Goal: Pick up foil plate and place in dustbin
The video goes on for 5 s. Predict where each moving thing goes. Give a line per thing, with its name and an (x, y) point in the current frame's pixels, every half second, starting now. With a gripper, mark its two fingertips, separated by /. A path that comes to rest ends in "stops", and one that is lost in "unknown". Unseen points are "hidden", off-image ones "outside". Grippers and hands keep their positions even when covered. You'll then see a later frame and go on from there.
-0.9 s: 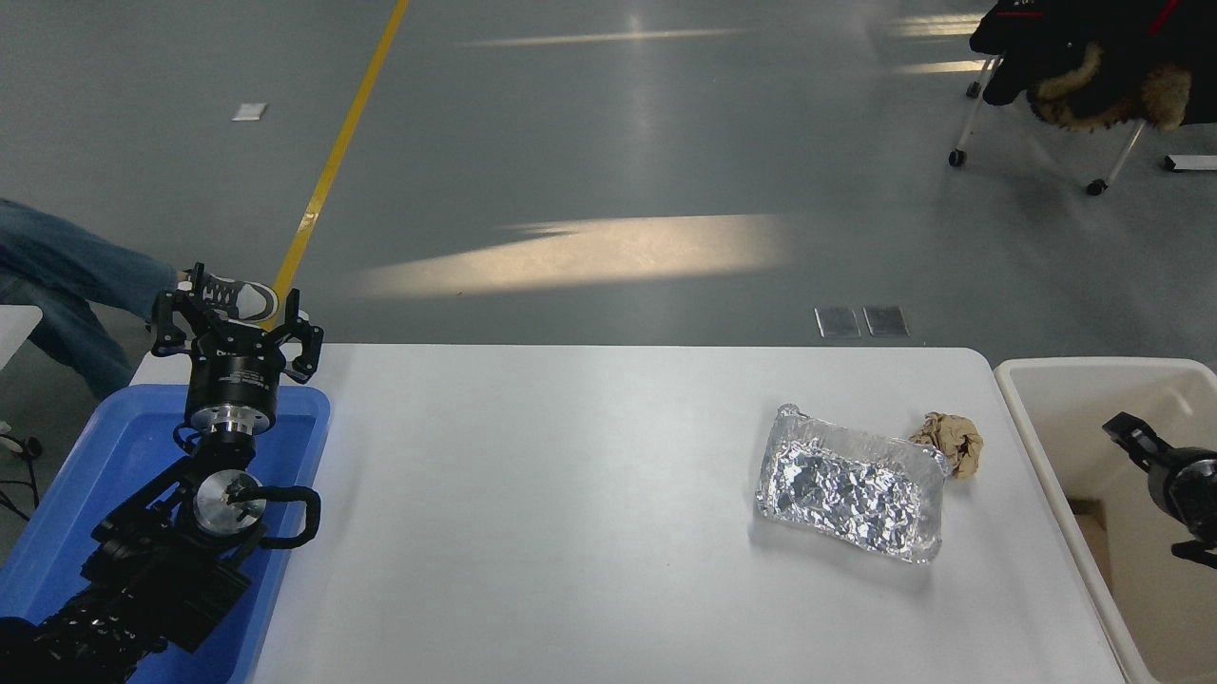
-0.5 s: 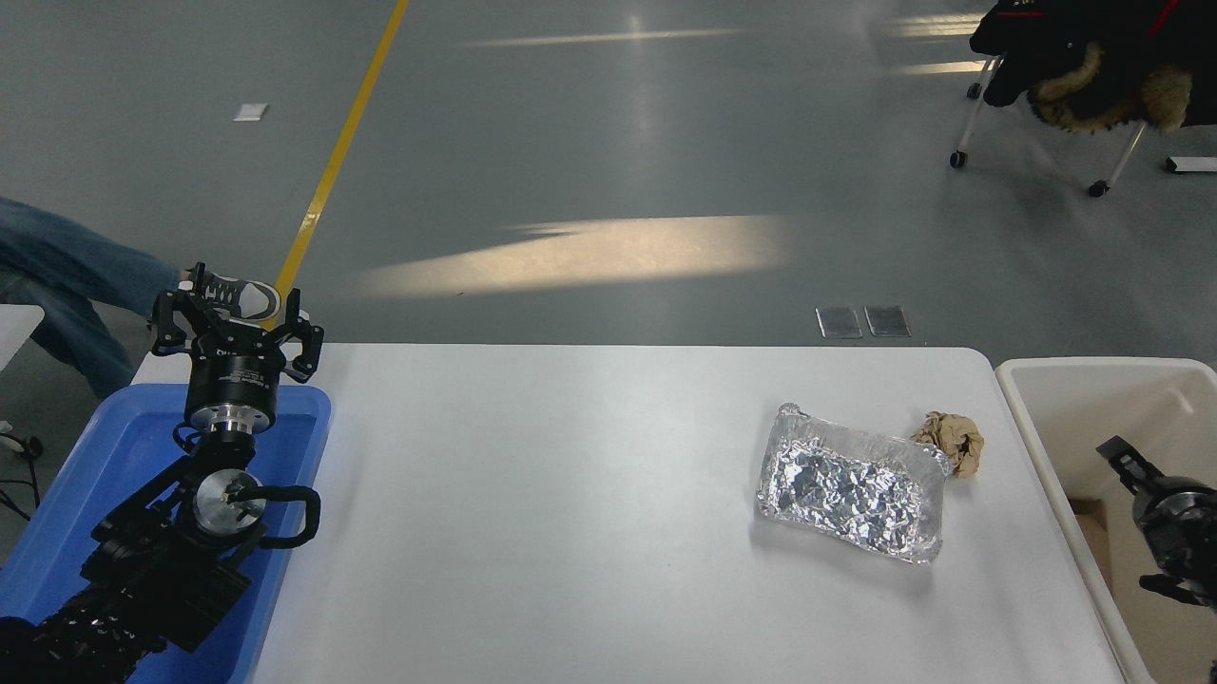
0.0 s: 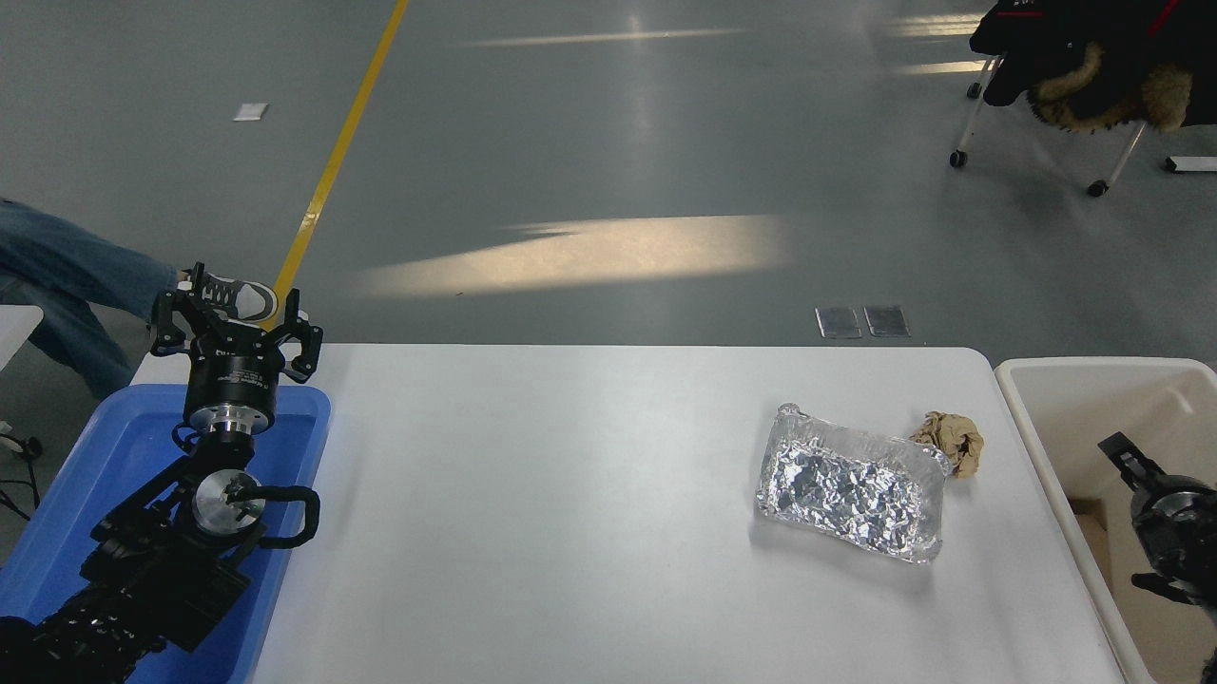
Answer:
crumpled foil plate: (850, 486) (850, 486) (850, 486) (850, 486) (850, 486) (850, 486) (850, 486) (851, 485) (854, 479) (868, 439) (853, 361)
robot's right gripper: (1129, 455)/(1185, 520) (1089, 385)/(1151, 445) (921, 344)/(1015, 377) (798, 322)/(913, 348) (850, 356)/(951, 384) (916, 451)/(997, 486) (935, 490)/(1006, 532) (915, 493)/(969, 530) (919, 520)/(919, 520) (941, 481)/(941, 481) (951, 390)/(951, 390)

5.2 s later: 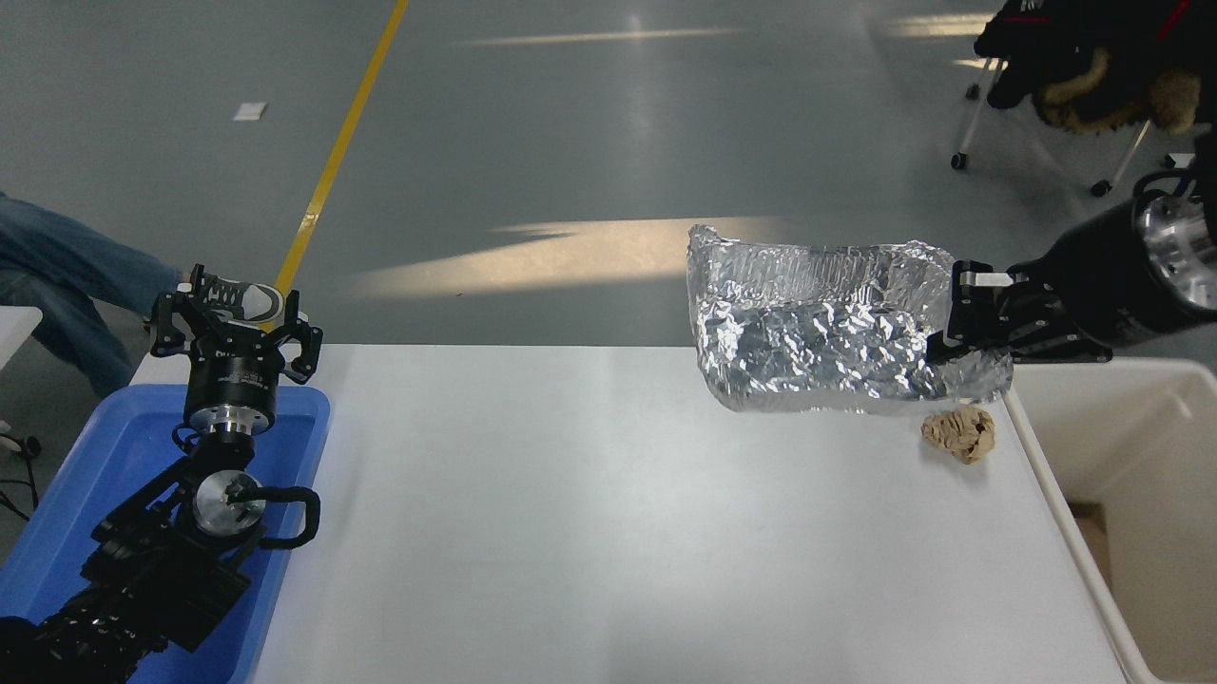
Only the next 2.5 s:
crumpled foil plate: (837, 323) (865, 319) (1036, 351) (1151, 425) (1122, 522) hidden
robot's right gripper: (938, 350)/(938, 350) (980, 343)/(980, 343) (1117, 407)/(1117, 407) outside outside (1197, 456)/outside

